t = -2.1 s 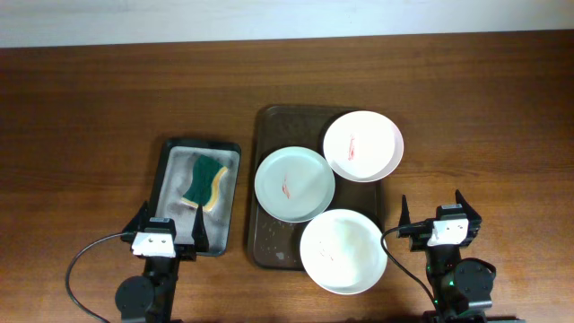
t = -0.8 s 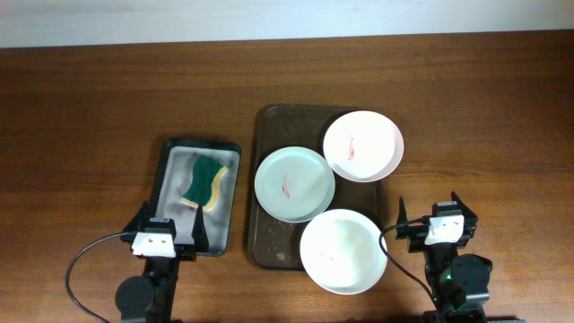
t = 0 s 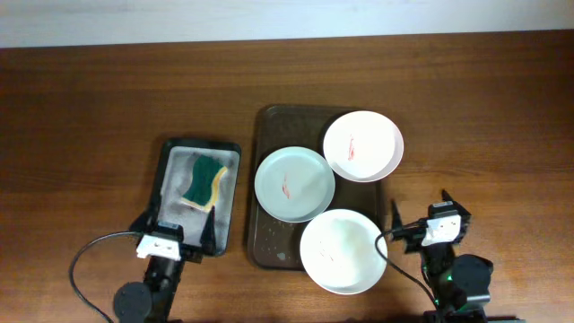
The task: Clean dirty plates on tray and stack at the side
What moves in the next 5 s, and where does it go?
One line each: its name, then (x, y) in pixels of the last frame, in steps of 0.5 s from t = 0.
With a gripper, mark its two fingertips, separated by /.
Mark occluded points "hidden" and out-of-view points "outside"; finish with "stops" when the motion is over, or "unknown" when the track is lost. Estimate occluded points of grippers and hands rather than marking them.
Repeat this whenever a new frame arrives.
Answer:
pale pink plate: (363, 146) (363, 146) (363, 146) (363, 146) (361, 144) (355, 139) stops
robot's left gripper: (161, 197)/(209, 207) (163, 168)/(212, 175) (193, 184)/(237, 187) (195, 179)/(240, 184) (195, 178)/(240, 183) (195, 179)/(240, 183) (220, 168)/(244, 173) (234, 171)/(246, 172) (236, 174)/(236, 174) (237, 172)/(240, 172) (177, 156)/(225, 153)
robot's right gripper: (395, 200)/(442, 192) (381, 189)/(425, 168) (362, 199)/(402, 199) (378, 198)/(390, 200) (374, 201)/(375, 201) (375, 194)/(383, 193) (377, 184)/(395, 184) (378, 192)/(396, 192) (378, 194)/(397, 195) (378, 195)/(397, 195) (347, 201)/(378, 198)

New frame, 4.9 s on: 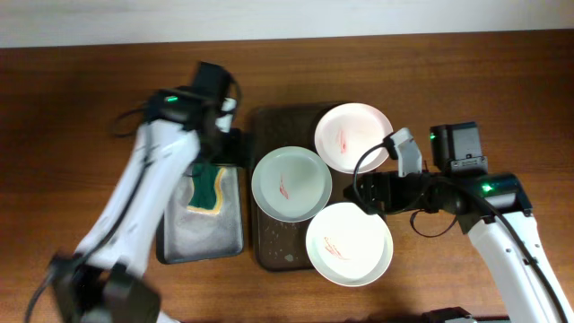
pale blue-green plate: (291, 184) (291, 184) (291, 184) (291, 184) (291, 184) (293, 185) (291, 186) (300, 175) (291, 196) (300, 194) (296, 193)
cream white plate: (349, 244) (349, 244) (349, 244) (349, 244) (349, 244) (350, 246) (349, 247) (348, 247) (352, 257) (353, 258) (353, 261)
pale pink plate: (354, 138) (354, 138) (354, 138) (354, 138) (354, 138) (355, 137) (355, 136) (363, 128) stops
green and yellow sponge: (206, 188) (206, 188) (207, 194) (205, 210) (229, 188) (277, 188) (281, 194) (289, 177) (296, 197) (291, 203) (278, 198)
small black soapy-water tray: (199, 203) (199, 203) (199, 203) (199, 220) stops
robot's left gripper: (206, 159)/(251, 160) (193, 196)/(217, 190) (206, 182)/(206, 182) (207, 198)/(207, 198) (226, 168)/(226, 168) (282, 156)/(282, 156) (285, 185)/(286, 185) (293, 164)/(293, 163) (298, 189)/(298, 189) (293, 192)/(293, 192) (282, 211)/(283, 211)
robot's right gripper: (346, 191)/(379, 187) (353, 214)/(371, 212) (351, 215)/(369, 213) (351, 213)/(368, 211) (328, 184)/(339, 182) (329, 180)/(330, 180) (329, 182)/(329, 182) (336, 181)/(337, 181) (329, 187)/(329, 187) (335, 185)/(335, 185) (327, 189)/(328, 189)

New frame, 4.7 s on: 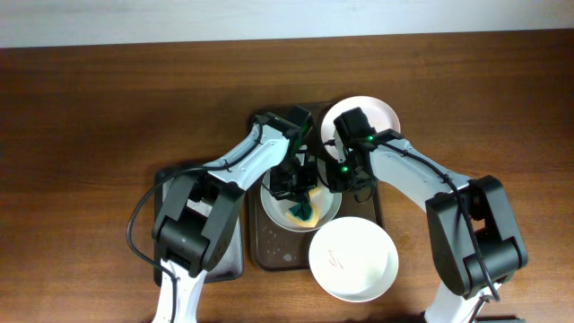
pale blue-green plate: (300, 194) (293, 193) (302, 179) (313, 163) (312, 161) (314, 152) (313, 155) (459, 154) (454, 169) (449, 171) (449, 171)
cream white plate: (353, 258) (353, 264) (355, 271) (357, 277) (357, 277) (357, 277) (357, 277) (357, 277) (357, 277) (357, 277) (338, 259)
green and yellow sponge: (304, 209) (255, 189) (228, 197) (205, 208) stops
robot's left gripper: (308, 201)/(308, 201) (255, 184)/(255, 184) (195, 195)/(212, 190) (175, 195)/(220, 182) stops
robot's right gripper: (336, 185)/(336, 185) (328, 188)/(328, 188) (331, 190)/(331, 190) (353, 152)/(353, 152) (343, 145)/(343, 145) (348, 142)/(348, 141) (346, 140)/(346, 139) (530, 169)/(530, 169) (429, 166)/(451, 174) (374, 234)/(387, 232) (370, 231)/(370, 231)

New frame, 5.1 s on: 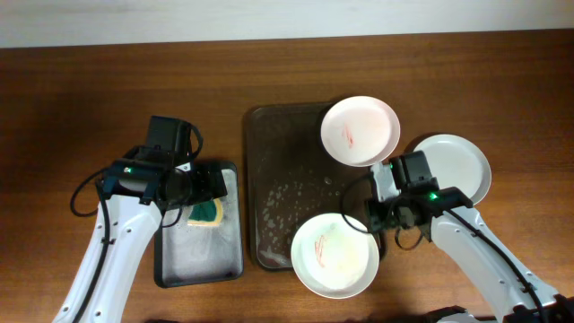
cream white plate: (335, 256) (333, 256) (320, 233) (313, 220) (313, 220) (313, 220) (313, 220) (314, 219) (313, 213) (310, 215) (309, 224)
green and yellow sponge: (205, 208) (205, 208) (205, 208) (205, 208) (202, 209) (203, 215) (221, 197) (283, 206) (298, 214) (284, 219) (281, 236)
small black soapy-water tray: (199, 224) (199, 224) (199, 224) (199, 224) (199, 229) (199, 233) (198, 241) stops
robot's left gripper: (174, 195)/(219, 182) (174, 195)/(219, 182) (174, 195)/(219, 182) (189, 201)/(214, 195) (185, 202)/(213, 196) (190, 204)/(211, 201) (211, 177)/(211, 177) (301, 199)/(301, 199) (278, 214)/(278, 214) (320, 204)/(320, 204) (297, 238)/(297, 238)
robot's right gripper: (367, 216)/(367, 216) (371, 259)/(373, 260) (346, 202)/(361, 200) (348, 200)/(367, 198) (348, 201)/(367, 198) (349, 202)/(369, 198) (356, 211)/(373, 210) (351, 211)/(351, 211) (347, 214)/(348, 214) (355, 211)/(355, 211) (349, 216)/(349, 216)

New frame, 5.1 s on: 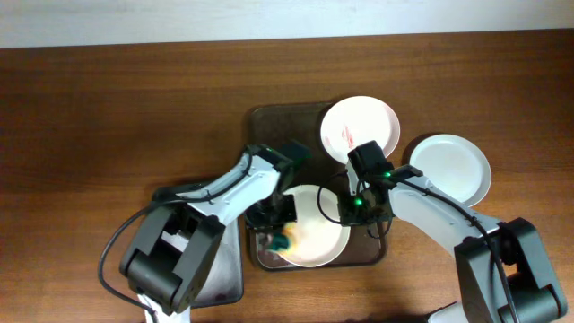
cream white plate: (309, 226) (312, 216) (311, 206) (310, 206) hidden hidden (323, 177) (322, 177) (407, 170) (478, 165) (449, 170)
green and yellow sponge: (281, 240) (302, 237) (238, 216) (214, 196) (212, 191) stops
small black soapy-water tray: (197, 245) (197, 245) (197, 245) (200, 213) (201, 204) stops
robot's left gripper: (278, 234)/(278, 234) (314, 226)/(314, 226) (257, 187)/(257, 187) (208, 195)/(208, 195) (190, 195)/(231, 186) (187, 183)/(229, 174) stops
robot's right gripper: (347, 217)/(347, 217) (352, 207)/(352, 207) (349, 208)/(349, 208) (350, 209)/(350, 209) (352, 208)/(353, 208) (373, 172)/(374, 172) (348, 169)/(348, 169) (348, 168)/(348, 168) (367, 173)/(367, 173) (499, 186)/(501, 189) (413, 179)/(446, 176)

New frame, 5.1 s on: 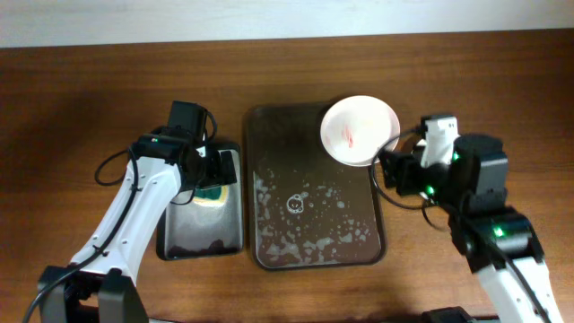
pale pink plate: (361, 131) (361, 131) (323, 167) (323, 184) (323, 201) (323, 201) (323, 201) (323, 201) (320, 200) (320, 196) (328, 194)
green and yellow sponge: (211, 188) (211, 188) (211, 188) (211, 188) (211, 188) (213, 199) (255, 202) (297, 205) (308, 204) (310, 202) (345, 203)
small black soapy-water tray: (201, 201) (201, 201) (201, 201) (201, 201) (201, 201) (200, 211) (199, 214) (198, 216) stops
robot's left gripper: (187, 183)/(229, 174) (187, 182)/(229, 173) (187, 182)/(229, 173) (187, 182)/(229, 173) (192, 179)/(216, 173) (201, 194)/(219, 191) (211, 176)/(211, 176) (304, 179)/(304, 179) (306, 209)/(306, 209) (321, 188)/(321, 188) (336, 209)/(336, 209)
robot's right gripper: (381, 151)/(412, 147) (395, 131)/(402, 132) (361, 162)/(362, 162) (361, 171)/(374, 170) (360, 201)/(379, 199) (361, 205)/(380, 203) (368, 199)/(388, 197) (359, 197)/(359, 197) (356, 200)/(356, 200) (363, 195)/(363, 195) (361, 197)/(361, 197)

